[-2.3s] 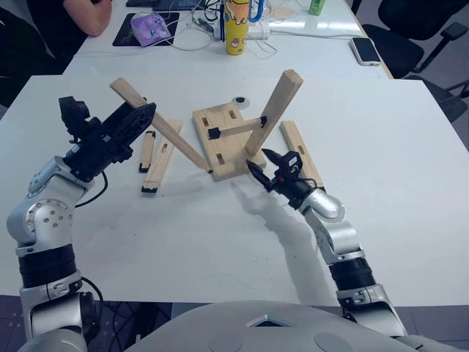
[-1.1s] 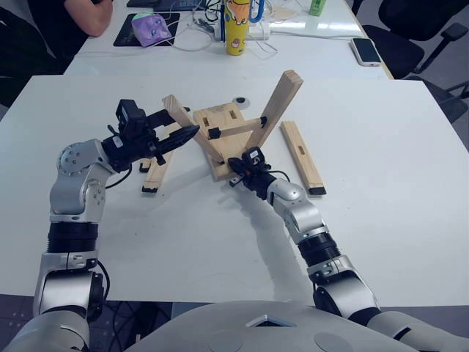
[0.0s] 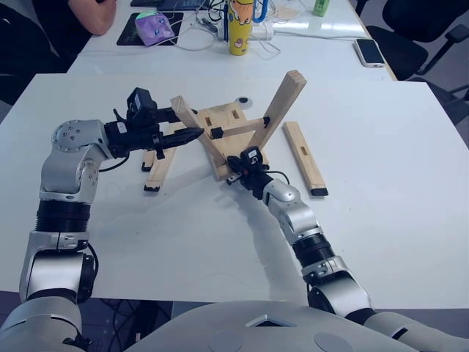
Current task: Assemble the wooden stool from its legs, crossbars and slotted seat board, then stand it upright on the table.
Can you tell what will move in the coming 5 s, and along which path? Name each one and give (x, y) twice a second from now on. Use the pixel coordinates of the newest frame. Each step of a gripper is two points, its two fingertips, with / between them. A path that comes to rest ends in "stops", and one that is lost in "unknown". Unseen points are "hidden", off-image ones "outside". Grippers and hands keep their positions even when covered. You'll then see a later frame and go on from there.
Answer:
slotted wooden seat board: (232, 141) (236, 140) (241, 140) (245, 138) (245, 138) (246, 138) (246, 137) (243, 137) (240, 138) stops
long wooden stool leg: (199, 131) (207, 129) (215, 128) (218, 126) (219, 126) (219, 126) (220, 125) (217, 123) (213, 124) stops
long wooden stool leg: (278, 111) (282, 112) (287, 112) (292, 111) (293, 111) (293, 111) (294, 111) (291, 111) (288, 110) stops
short black-tipped wooden crossbar: (240, 128) (245, 128) (249, 127) (253, 126) (254, 126) (255, 126) (255, 127) (252, 125) (249, 125) stops
left gripper: (196, 112)/(204, 131) (206, 111)/(213, 129) (214, 109)/(221, 127) (219, 108)/(226, 126) (220, 108)/(226, 126) (220, 107)/(227, 126) (221, 106)/(227, 125) (183, 124)/(199, 150) outside (254, 48)/(257, 49) outside
right gripper: (227, 158)/(229, 156) (229, 163)/(231, 161) (230, 158)/(233, 156) (227, 111)/(230, 110) (241, 99)/(245, 97) (245, 122)/(248, 121) (246, 153)/(248, 151) (245, 153)/(247, 151) (242, 153)/(244, 151) stops

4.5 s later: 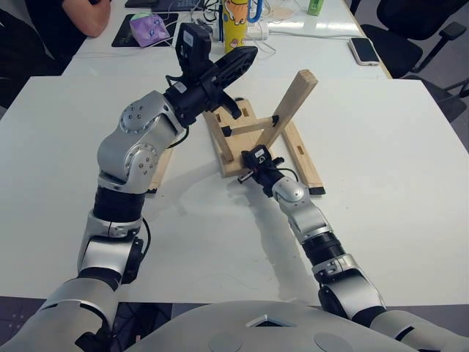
slotted wooden seat board: (240, 138) (238, 138) (238, 138) (230, 143) (230, 144) (230, 144) (230, 144) (230, 144) (230, 144) (218, 153) (220, 144)
long wooden stool leg: (213, 124) (212, 125) (214, 125) (198, 130) (195, 131) (195, 131) (194, 130) (194, 130) (194, 129) (160, 123) (149, 114)
long wooden stool leg: (287, 110) (286, 109) (285, 108) (275, 118) (273, 121) (272, 122) (271, 122) (271, 123) (270, 123) (228, 147) (193, 149)
short black-tipped wooden crossbar: (249, 126) (248, 125) (250, 125) (235, 133) (233, 135) (233, 135) (232, 135) (232, 135) (232, 135) (194, 142) (169, 131)
left gripper: (254, 48)/(257, 49) outside (235, 30)/(239, 30) (149, 86)/(152, 85) (154, 127)/(158, 127) (152, 92)/(155, 92) (165, 114)/(168, 115) (185, 156)/(186, 157) (204, 197)/(204, 199) (210, 197)/(212, 199) (199, 186)/(201, 188)
right gripper: (242, 153)/(244, 151) (240, 153)/(242, 151) (241, 153)/(243, 150) (226, 160)/(229, 158) (232, 160)/(234, 158) (304, 98)/(307, 97) (308, 94)/(311, 93) (292, 109)/(295, 108) (275, 125)/(278, 122) (228, 149)/(229, 147) (214, 158)/(215, 155)

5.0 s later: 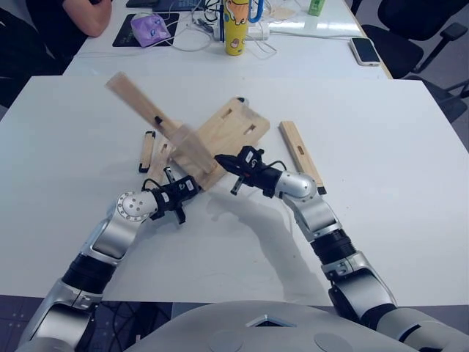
slotted wooden seat board: (220, 144) (219, 149) (219, 149) (221, 150) (230, 156) (240, 163) (243, 163) (238, 164) stops
long wooden stool leg: (149, 114) (164, 105) (164, 104) (170, 97) (197, 91) (230, 87) (256, 86) (279, 94) stops
long wooden stool leg: (193, 149) (208, 139) (208, 139) (192, 138) (187, 129) (185, 118) (198, 102) (214, 90) stops
short black-tipped wooden crossbar: (169, 131) (185, 127) (185, 126) (180, 116) (194, 112) (212, 109) (229, 100) (246, 100) stops
left gripper: (199, 186)/(201, 188) (193, 189)/(195, 191) (219, 197)/(221, 199) (209, 184)/(211, 186) (207, 176)/(208, 178) (206, 169)/(207, 172) (212, 158)/(213, 160) (212, 149)/(214, 151) (170, 130)/(176, 132) (122, 140)/(140, 142) (127, 143)/(143, 144)
right gripper: (214, 158)/(215, 155) (256, 139)/(257, 136) (254, 138)/(256, 136) (254, 148)/(255, 146) (265, 144)/(266, 142) (279, 137)/(281, 135) (275, 164)/(276, 162) (265, 177)/(266, 175) (271, 160)/(272, 158) (263, 151)/(267, 148) (252, 153)/(263, 147)

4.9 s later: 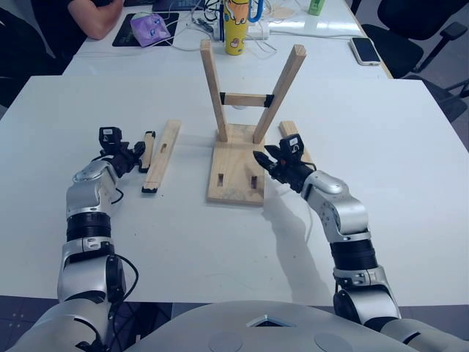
short black-tipped wooden crossbar: (147, 152) (147, 152) (148, 151) (169, 137) (207, 142) (221, 144) (238, 143) (293, 133) (317, 128) (320, 127) (318, 131)
left gripper: (125, 142)/(142, 143) (134, 148)/(148, 149) (140, 151)/(153, 151) (160, 141)/(174, 143) (200, 143)/(212, 150) (215, 144)/(226, 152) (220, 143)/(232, 153) (211, 141)/(229, 153) (209, 140)/(228, 153) stops
right gripper: (253, 152)/(265, 146) (247, 155)/(258, 149) (242, 154)/(253, 148) (243, 135)/(247, 132) (236, 122)/(240, 120) (234, 120)/(241, 117) (247, 118)/(256, 113) (303, 107)/(313, 102) (328, 103)/(339, 99) (330, 104)/(341, 101) (326, 108)/(336, 105)

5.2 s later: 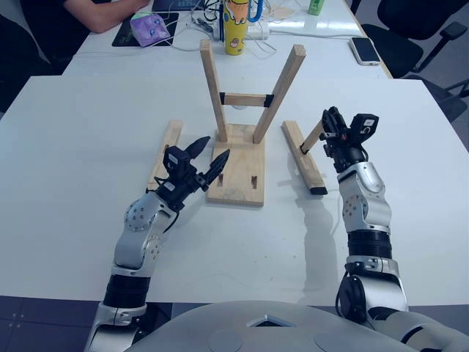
short black-tipped wooden crossbar: (317, 132) (314, 135) (313, 135) (313, 136) (312, 136) (307, 137) (308, 137) (307, 137) (311, 136) (307, 136) (306, 136)
left gripper: (210, 136)/(229, 150) (210, 137)/(229, 150) (209, 139)/(228, 152) (209, 140)/(228, 152) (210, 138)/(230, 151) (208, 135)/(228, 147) (208, 136)/(228, 147) (207, 137)/(227, 149) (203, 135)/(223, 147) (190, 136)/(222, 151) (188, 137)/(222, 153)
right gripper: (325, 111)/(334, 107) (330, 92)/(339, 89) (342, 59)/(351, 57) (348, 31)/(356, 30) (337, 24)/(340, 23) (310, 68)/(314, 67) (331, 48)/(335, 47) (311, 72)/(315, 71) (342, 49)/(346, 48) (342, 136)/(354, 132) (320, 161)/(335, 155)

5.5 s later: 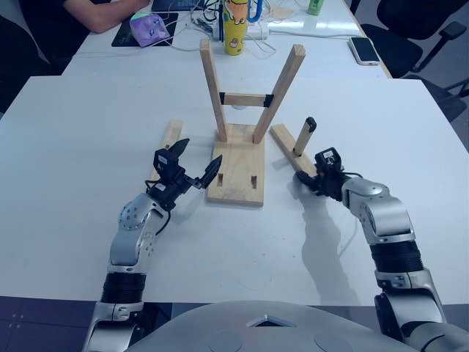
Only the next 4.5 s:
short black-tipped wooden crossbar: (305, 136) (315, 140) (314, 148) (305, 141) (295, 128) (289, 126) (287, 128) (273, 122) (208, 83) (199, 79)
long wooden stool leg: (299, 158) (307, 161) (300, 178) (278, 177) (258, 163) (249, 160) (247, 162) (233, 156) (169, 116) (162, 110)
left gripper: (189, 139)/(222, 155) (186, 139)/(219, 155) (189, 144)/(218, 156) (202, 144)/(218, 148) (215, 140)/(223, 139) (218, 139)/(225, 137) (217, 138)/(224, 136) (203, 130)/(210, 128) (140, 96)/(144, 91) (135, 90)/(140, 87)
right gripper: (296, 173)/(314, 165) (305, 176)/(323, 168) (306, 191)/(319, 181) (291, 193)/(301, 182) (274, 185)/(283, 175) (267, 185)/(276, 175) (266, 188)/(275, 178) (264, 195)/(273, 182) (256, 215)/(266, 190) (244, 210)/(256, 181)

